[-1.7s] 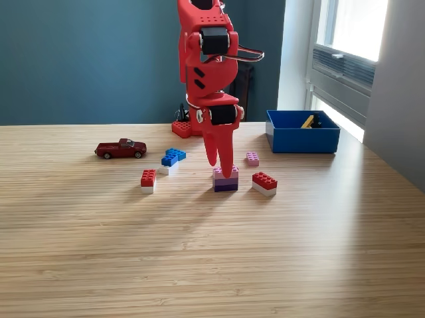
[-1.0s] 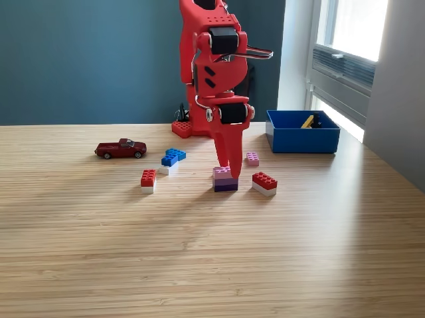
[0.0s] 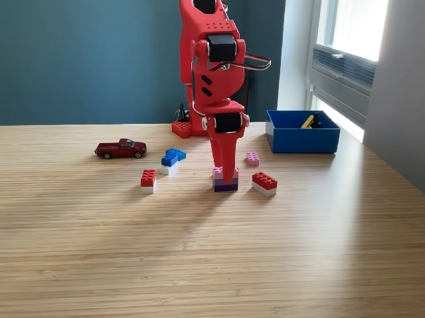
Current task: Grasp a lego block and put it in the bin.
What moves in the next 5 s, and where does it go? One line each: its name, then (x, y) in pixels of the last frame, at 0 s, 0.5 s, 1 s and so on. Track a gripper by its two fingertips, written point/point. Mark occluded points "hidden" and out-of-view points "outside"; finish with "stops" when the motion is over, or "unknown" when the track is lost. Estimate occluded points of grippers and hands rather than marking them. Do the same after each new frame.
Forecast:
pink and purple lego stack: (226, 179) (226, 179) (225, 177) (237, 149) (295, 116) (302, 116) (293, 125) (289, 130) stops
gripper: (221, 176)/(225, 184) (220, 182)/(224, 190) (221, 181)/(222, 184) (226, 156)/(227, 158) (296, 118)/(301, 120) (313, 106)/(319, 107) (290, 114)/(296, 116) (305, 109)/(321, 112) (281, 115)/(281, 115) (241, 123)/(241, 123) (242, 119)/(242, 119)

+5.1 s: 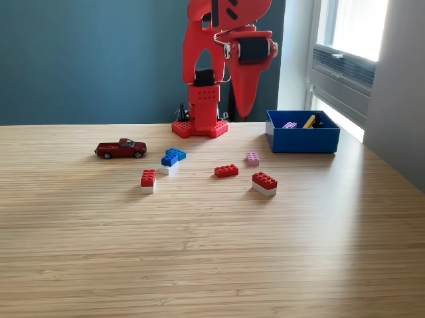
gripper: (243, 118)/(243, 118) (247, 121)/(247, 121) (248, 136)/(248, 136) (256, 138)/(256, 138) (255, 145)/(267, 148) (247, 146)/(270, 151) (245, 134)/(273, 137) (242, 148)/(267, 149) (238, 158)/(263, 159) (240, 160)/(262, 161) (239, 168)/(260, 171)

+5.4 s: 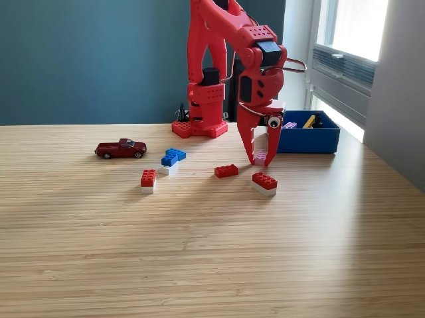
small pink lego brick: (261, 158) (261, 151) (275, 134) (297, 118) (303, 114) (300, 125) hidden hidden hidden hidden hidden
gripper: (251, 169)/(257, 170) (255, 158)/(260, 160) (267, 143)/(273, 144) (295, 123)/(301, 124) (298, 118)/(304, 118) (295, 120)/(314, 122) (293, 131)/(295, 131) (256, 139)/(256, 139) (245, 140)/(245, 140) stops

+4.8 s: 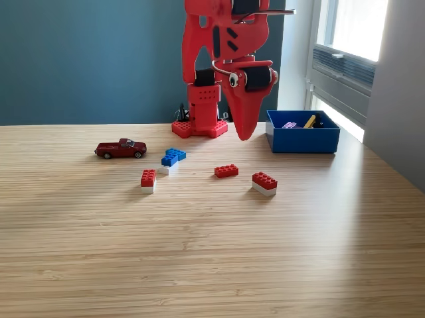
gripper: (244, 141)/(244, 141) (242, 142)/(242, 142) (205, 147)/(205, 147) (183, 153)/(183, 153) (180, 146)/(180, 146) (157, 149)/(151, 151) (160, 157)/(141, 159) (160, 159)/(134, 160) (160, 175)/(135, 178) (159, 178)/(141, 180) (160, 178)/(146, 180)

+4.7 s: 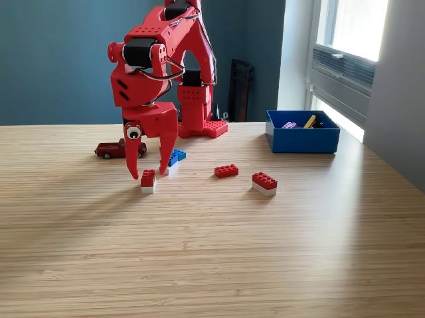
red and white lego stack: (148, 181) (152, 181) (154, 180) (197, 163) (265, 134) (312, 119) (319, 118) hidden hidden hidden hidden
gripper: (160, 178)/(144, 180) (160, 178)/(149, 180) (160, 178)/(152, 179) (165, 164)/(158, 166) (247, 132)/(244, 133) (314, 118)/(318, 119) (315, 113)/(321, 114) (312, 117)/(330, 121) (269, 138)/(279, 144) (241, 146)/(246, 154) (243, 145)/(249, 154)

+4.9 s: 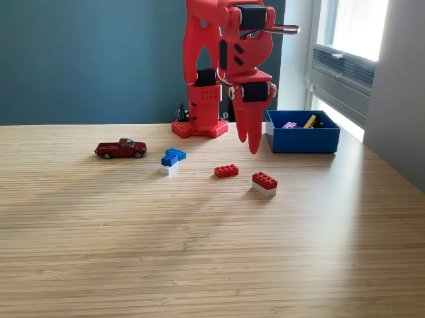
red and white lego stack: (264, 184) (264, 184) (264, 184) (265, 183) (268, 183) (268, 178) (284, 160) (305, 124) (320, 88) (312, 92) (302, 106)
gripper: (244, 145)/(249, 154) (245, 145)/(254, 156) (266, 144)/(268, 152) (269, 171)/(259, 177) (275, 190)/(270, 193) (273, 184)/(271, 187) (283, 165)/(283, 168) (318, 125)/(323, 126) (321, 94)/(326, 93) (308, 100)/(313, 100) (300, 105)/(317, 108)

